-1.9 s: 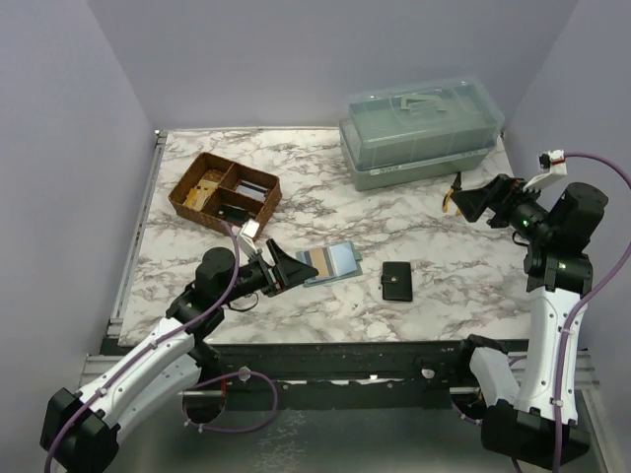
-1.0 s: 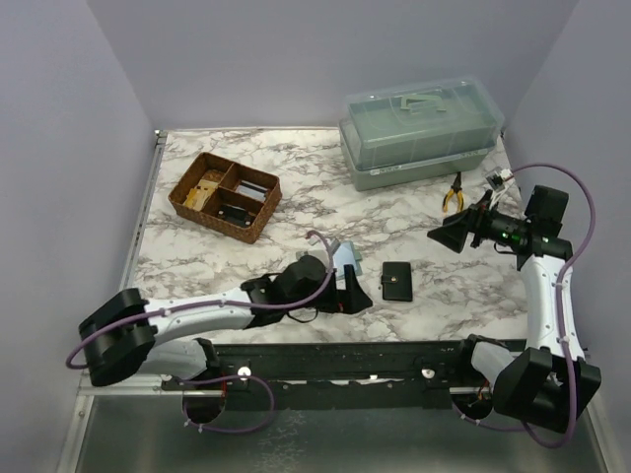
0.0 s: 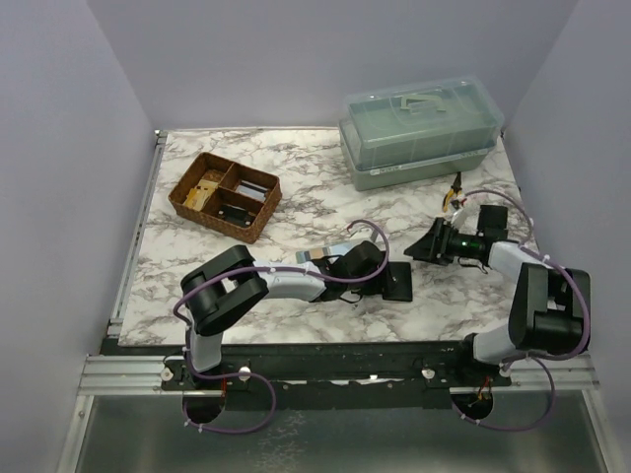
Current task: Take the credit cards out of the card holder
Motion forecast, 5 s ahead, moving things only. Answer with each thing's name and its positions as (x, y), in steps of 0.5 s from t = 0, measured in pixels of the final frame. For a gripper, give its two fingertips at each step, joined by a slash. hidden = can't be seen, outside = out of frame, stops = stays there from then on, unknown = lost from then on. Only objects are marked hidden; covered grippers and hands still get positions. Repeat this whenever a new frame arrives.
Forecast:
black card holder: (396, 281) (396, 281) (399, 279) (398, 275) (398, 274) (398, 276) (395, 276) (397, 263) (397, 250) (399, 243) (400, 241)
robot's left gripper: (376, 286)/(394, 286) (382, 287)/(390, 287) (387, 287)/(393, 286) (386, 285)/(393, 284) (366, 273)/(387, 275) (379, 267)/(395, 271) (384, 266)/(386, 267) (392, 253)/(393, 255) (366, 239)/(380, 246) (379, 235)/(394, 234) (385, 246)/(398, 244)
robot's right gripper: (405, 251)/(414, 256) (401, 252)/(418, 259) (398, 258)/(410, 265) (400, 259)/(401, 259) (399, 245)/(399, 245) (398, 251)/(398, 251) (398, 263)/(397, 252) (400, 271)/(396, 258) (398, 262)/(397, 259) (399, 250)/(401, 249) (400, 250)/(402, 249)

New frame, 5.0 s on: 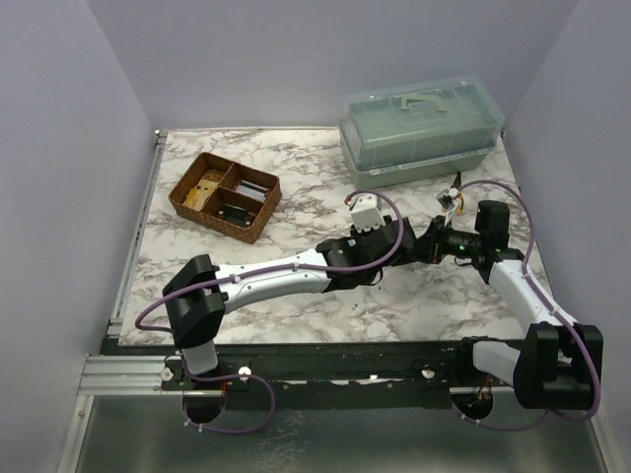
robot's left gripper: (385, 246)/(398, 244) (387, 242)/(401, 240) (393, 240)/(393, 240) (368, 244)/(368, 244) (321, 258)/(347, 261) (351, 246)/(367, 261) (371, 242)/(380, 251) (378, 243)/(384, 252) (385, 257)/(386, 259) stops

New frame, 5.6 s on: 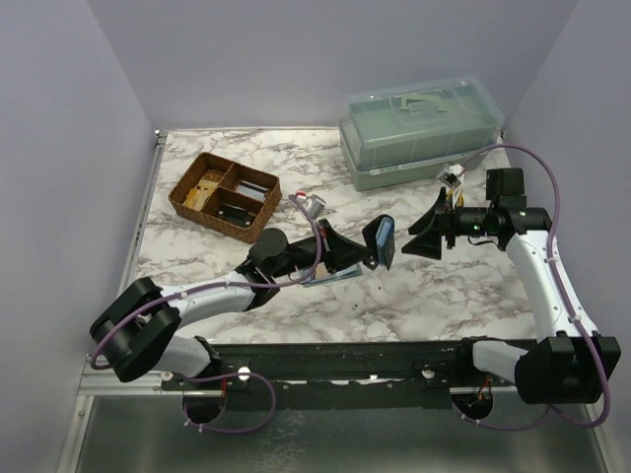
black card holder: (380, 242) (375, 260) (371, 278) (363, 291) (366, 297) (346, 309) (336, 312) (329, 314) (329, 314) (326, 316) (322, 316)
robot's left gripper: (371, 251)/(372, 251) (375, 258)/(375, 258) (368, 274)/(368, 274) (370, 281)/(370, 282) (375, 285)/(375, 285) (330, 313)/(330, 313) (299, 323)/(304, 320) (289, 308)/(304, 300) (329, 308)/(361, 296) (321, 313)/(349, 304) (316, 314)/(342, 307)
robot's right gripper: (402, 248)/(409, 230) (400, 245)/(406, 226) (398, 253)/(401, 229) (397, 269)/(398, 244) (412, 249)/(425, 231) (409, 251)/(419, 234) (386, 266)/(391, 248) (386, 266)/(391, 248) (386, 266)/(393, 247) stops

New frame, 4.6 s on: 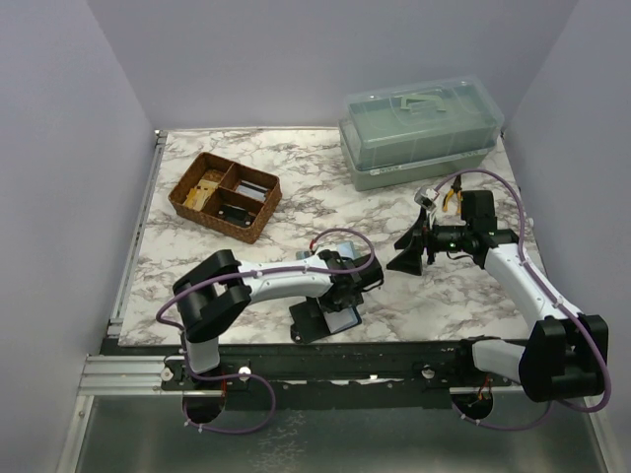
black card holder: (325, 316) (322, 316) (322, 316) (322, 316) (322, 316) (322, 316) (322, 316) (323, 316) (325, 316) (333, 314) (338, 313)
robot's left gripper: (321, 313)/(348, 305) (315, 315)/(341, 308) (313, 318)/(325, 314) (280, 323)/(305, 311) (315, 304)/(339, 295) (311, 311)/(338, 306) (292, 321)/(317, 316) (286, 319)/(310, 312) (291, 326)/(304, 322) (303, 324)/(315, 319) (308, 323)/(320, 318)
robot's right gripper: (387, 265)/(395, 245) (387, 265)/(395, 245) (387, 265)/(395, 245) (387, 265)/(395, 245) (387, 265)/(394, 246) (387, 265)/(394, 246) (387, 265)/(394, 246) (386, 267)/(390, 248) (351, 298)/(354, 292) (339, 300)/(348, 294) (341, 297)/(350, 291)

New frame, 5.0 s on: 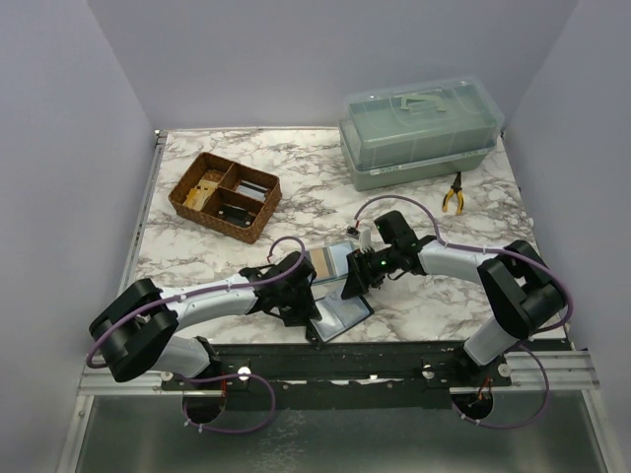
black card holder: (338, 313) (339, 313) (340, 313) (341, 312) (342, 312) (342, 312) (342, 312) (341, 302) (339, 299) (343, 294) (340, 301)
robot's left gripper: (309, 323)/(320, 318) (310, 322)/(320, 318) (311, 321)/(321, 317) (312, 321)/(320, 317) (312, 321)/(320, 317) (312, 321)/(319, 317) (311, 321)/(319, 317) (299, 304)/(318, 294) (331, 272)/(348, 264) (349, 268)/(364, 260) (323, 277)/(335, 269)
robot's right gripper: (341, 297)/(350, 291) (343, 296)/(349, 291) (344, 295)/(351, 286) (344, 296)/(351, 288) (345, 294)/(353, 286) (344, 299)/(348, 294) (346, 303)/(348, 301) (347, 290)/(347, 290) (347, 288)/(348, 288) (348, 287)/(348, 287) (340, 304)/(340, 303)

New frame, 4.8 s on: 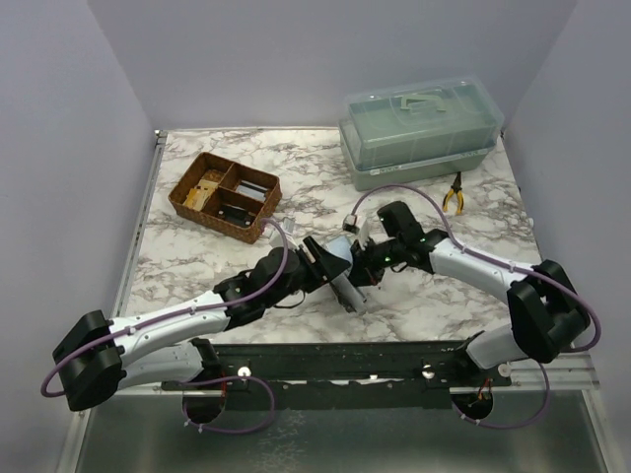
black card holder: (346, 291) (331, 316) (331, 316) (332, 313) (333, 308) (334, 306) (336, 304) stops
robot's left gripper: (336, 272)/(349, 263) (315, 284)/(323, 276) (321, 308)/(329, 299) (323, 306)/(330, 298) (328, 296)/(335, 289) (330, 292)/(336, 287) (335, 288)/(338, 286) (339, 289)/(342, 288) (344, 288)/(344, 288) (339, 286)/(339, 286) (337, 286)/(338, 285)
robot's right gripper: (346, 285)/(346, 285) (334, 308)/(334, 308) (335, 305)/(335, 305) (337, 296)/(338, 296) (342, 289)/(342, 289) (345, 287)/(345, 287) (349, 284)/(349, 284) (353, 283)/(353, 283) stops

